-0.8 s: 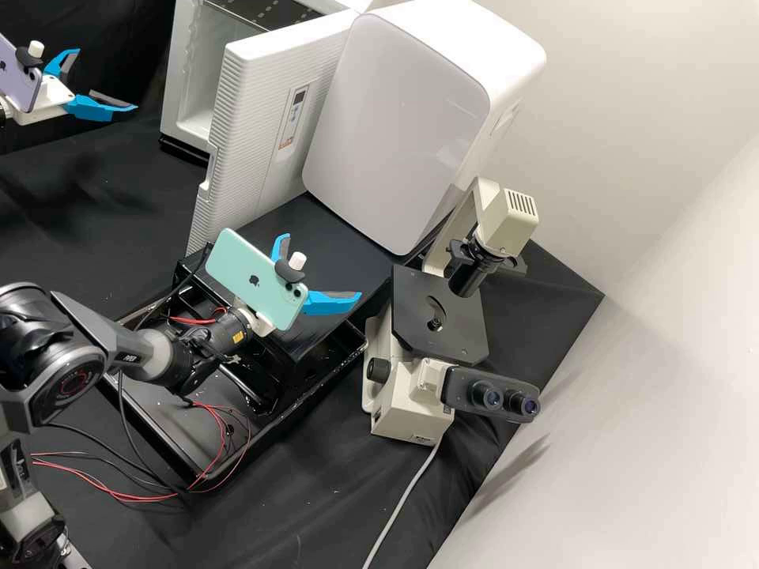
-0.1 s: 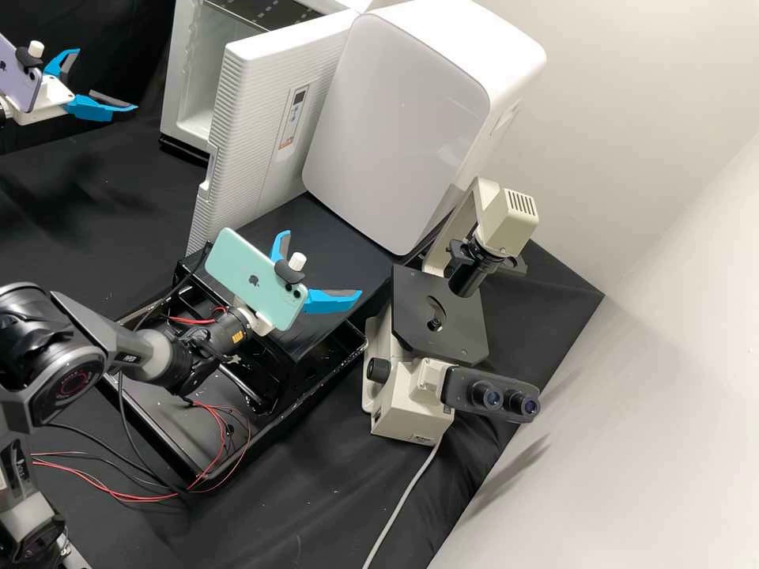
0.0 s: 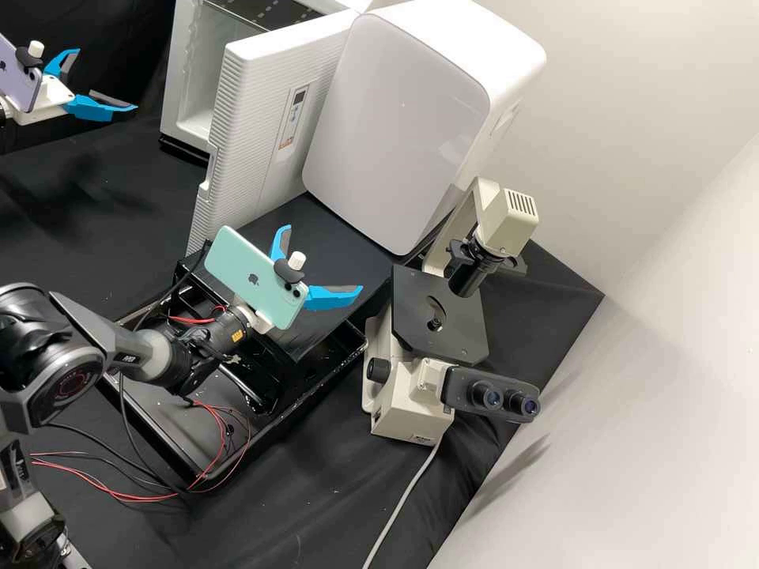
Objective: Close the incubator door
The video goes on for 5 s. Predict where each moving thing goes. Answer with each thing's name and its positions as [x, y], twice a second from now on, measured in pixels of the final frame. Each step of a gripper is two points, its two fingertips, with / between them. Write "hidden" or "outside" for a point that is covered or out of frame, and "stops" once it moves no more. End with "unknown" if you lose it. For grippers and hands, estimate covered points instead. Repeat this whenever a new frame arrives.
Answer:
white ribbed incubator door: [269, 128] [269, 128] [269, 128] [269, 128] [260, 119] [242, 98] [239, 92] stops
robot's right gripper: [347, 275]/[314, 245] [363, 236]/[327, 207] [380, 164]/[341, 140] [356, 106]/[314, 90] [336, 77]/[293, 64] [294, 32]/[247, 24] [299, 33]/[252, 26] [300, 35]/[253, 28] [268, 0]/outside [320, 35]/[278, 24] [343, 45]/[304, 30]

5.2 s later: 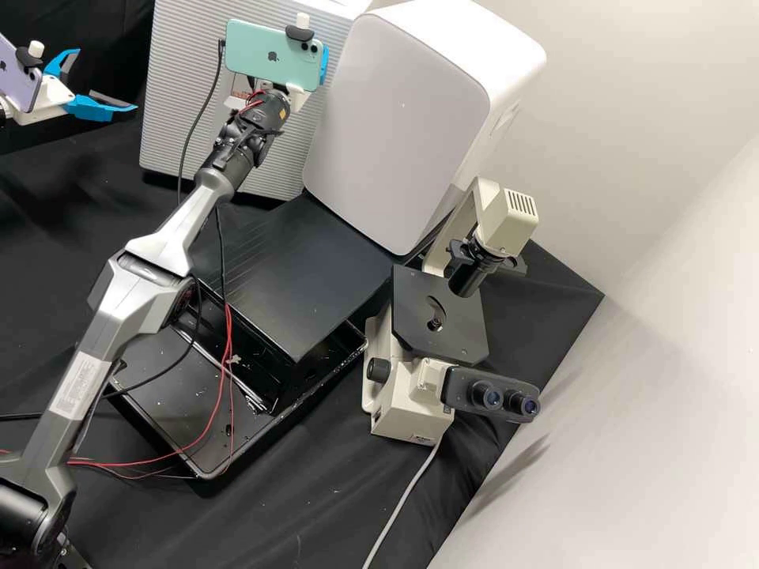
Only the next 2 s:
robot's right gripper: [342, 55]/[303, 40] [342, 56]/[303, 44] [341, 58]/[302, 47] [336, 50]/[297, 39] [351, 97]/[284, 74]

